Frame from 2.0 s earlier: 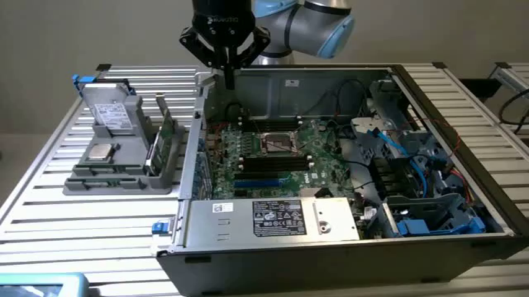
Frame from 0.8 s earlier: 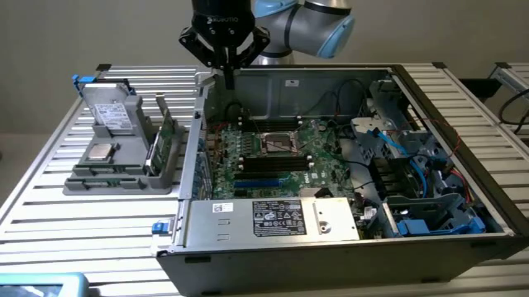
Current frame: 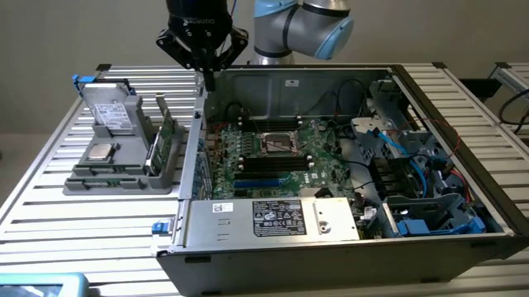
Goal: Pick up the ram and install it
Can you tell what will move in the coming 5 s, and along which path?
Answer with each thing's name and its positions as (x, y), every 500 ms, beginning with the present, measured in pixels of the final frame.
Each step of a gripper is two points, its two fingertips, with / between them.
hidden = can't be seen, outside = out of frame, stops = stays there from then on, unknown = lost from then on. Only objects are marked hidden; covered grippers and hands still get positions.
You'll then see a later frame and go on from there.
gripper: (212, 89)/(211, 89) (198, 90)/(197, 90) (184, 91)/(183, 91) (174, 94)/(174, 94) (167, 98)/(167, 97) (161, 101)/(161, 101) (157, 104)/(157, 104) (155, 107)/(155, 107) (147, 110)/(147, 110) (137, 113)/(137, 113) (126, 116)/(125, 116)

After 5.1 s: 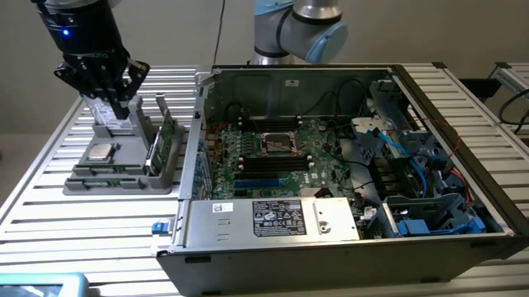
gripper: (124, 117)/(123, 117) (114, 120)/(114, 120) (104, 124)/(103, 124) (93, 127)/(93, 127) (85, 130)/(85, 130) stops

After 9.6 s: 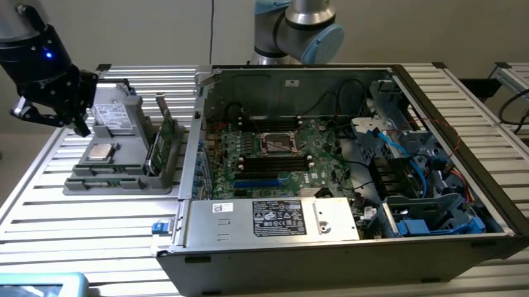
gripper: (83, 134)/(83, 134) (83, 134)/(83, 134) (84, 134)/(83, 134) (84, 134)/(84, 135) (84, 134)/(84, 135) (84, 134)/(84, 135) (84, 135)/(84, 135) (84, 135)/(84, 135) (85, 133)/(83, 137) (86, 131)/(81, 142) (87, 134)/(82, 145)

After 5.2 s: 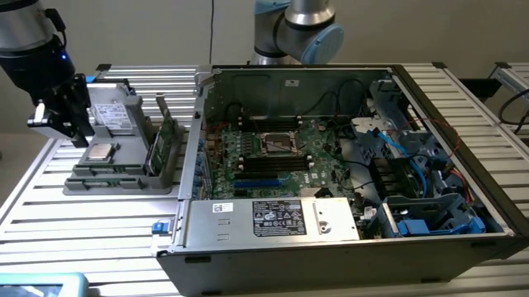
gripper: (88, 136)/(83, 147) (90, 139)/(85, 150) (93, 143)/(87, 154) (94, 148)/(88, 159) (97, 152)/(91, 163) (99, 155)/(94, 166) (103, 158)/(98, 169) (105, 162)/(101, 172) (106, 166)/(102, 177) (108, 169)/(104, 180) (111, 172)/(106, 183)

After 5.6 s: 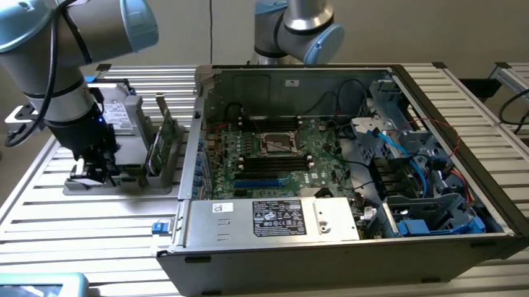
green RAM stick: (103, 183) (103, 183) (103, 183) (103, 182) (99, 177) (93, 169) (87, 161) (82, 153) (83, 144) (84, 135) (85, 130)
gripper: (114, 175)/(110, 186) (114, 176)/(110, 187) (114, 176)/(110, 187) (113, 179)/(111, 184) (108, 175)/(108, 176) (103, 168)/(102, 169) (97, 161)/(97, 162) (92, 152)/(91, 154) (91, 144)/(90, 145) (94, 136)/(93, 137) (99, 127)/(98, 128)

